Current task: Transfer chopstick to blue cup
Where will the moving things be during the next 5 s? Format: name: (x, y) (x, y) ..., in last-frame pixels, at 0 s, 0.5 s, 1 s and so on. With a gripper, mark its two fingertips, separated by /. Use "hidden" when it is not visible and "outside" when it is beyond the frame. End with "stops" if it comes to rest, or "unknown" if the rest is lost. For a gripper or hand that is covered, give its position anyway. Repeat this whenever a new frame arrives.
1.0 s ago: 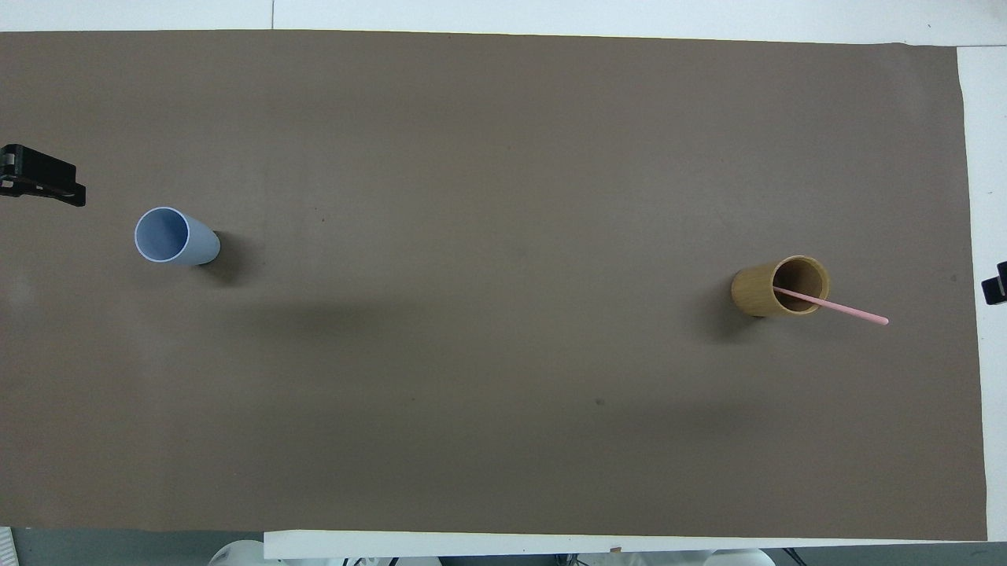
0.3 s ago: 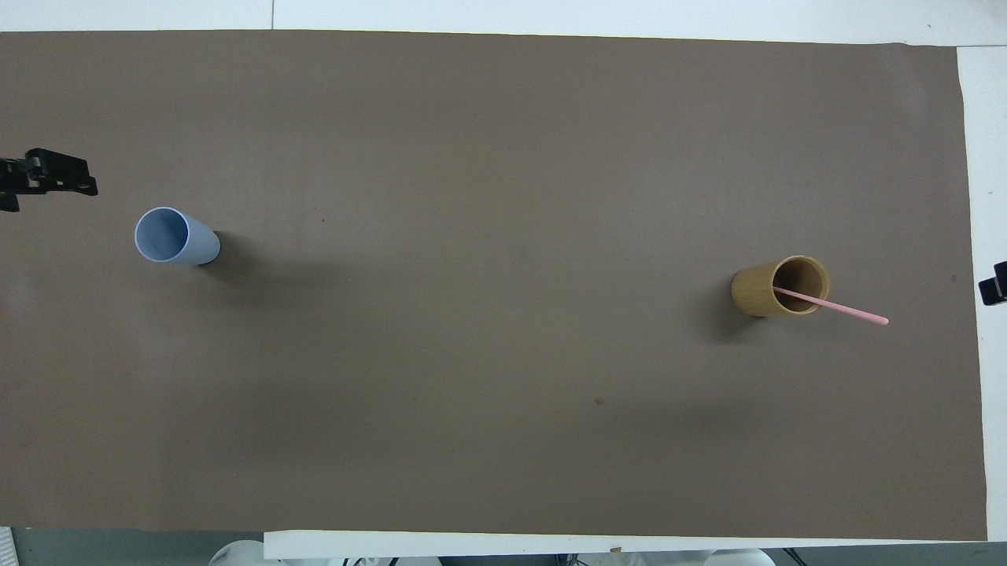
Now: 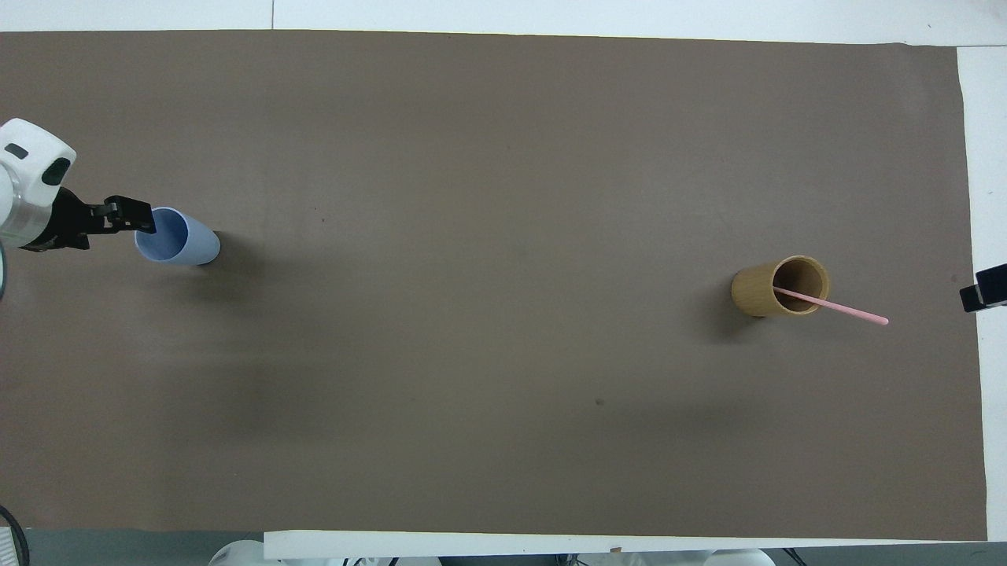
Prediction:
blue cup: (176, 237) (177, 237) (258, 215) (417, 259) (434, 263) stops
pink chopstick: (821, 302) (821, 302) (821, 302) (821, 302) (820, 305) (835, 292) (864, 315) (586, 332) (471, 319) (458, 309) (452, 293)
robot's left gripper: (143, 223)/(79, 239) (151, 234)/(127, 241) (226, 219)/(223, 220) (412, 267)/(407, 268) (417, 237)/(362, 256) (125, 183)/(43, 203) (42, 195)/outside stops
robot's right gripper: outside/(975, 301) (982, 265)/(912, 303) (873, 278)/(836, 313) (850, 298)/(825, 321) (839, 308)/(830, 316) (862, 301)/(858, 305) (939, 328)/(935, 333) (599, 343)/(593, 347) (481, 331)/(475, 334) (479, 326)/(474, 329) (473, 306)/(468, 308)

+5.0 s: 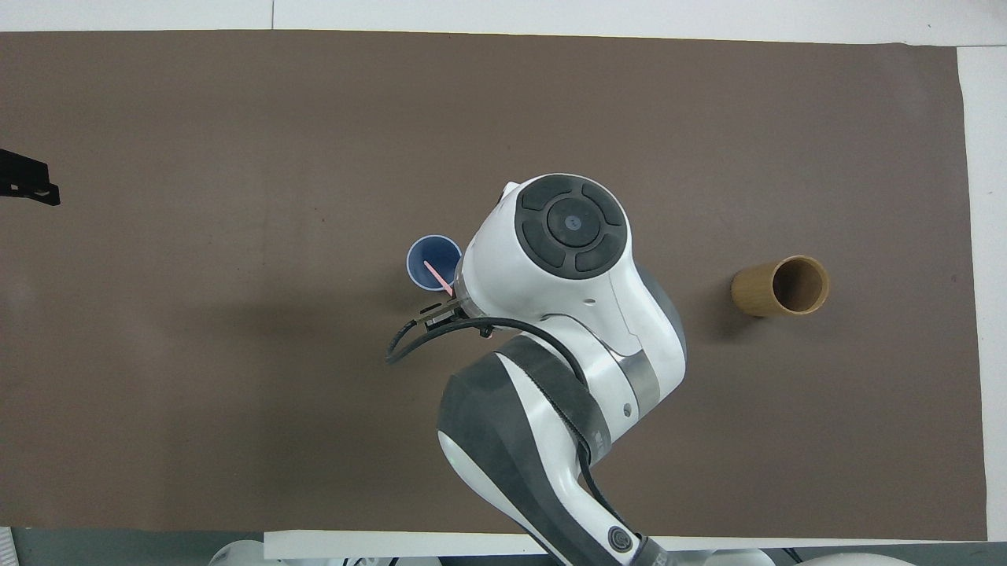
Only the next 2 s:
robot's right gripper: (474, 309)/(468, 311) (483, 292)/(462, 299) (553, 236)/(483, 256) (845, 195)/(756, 206) outside/(918, 225)

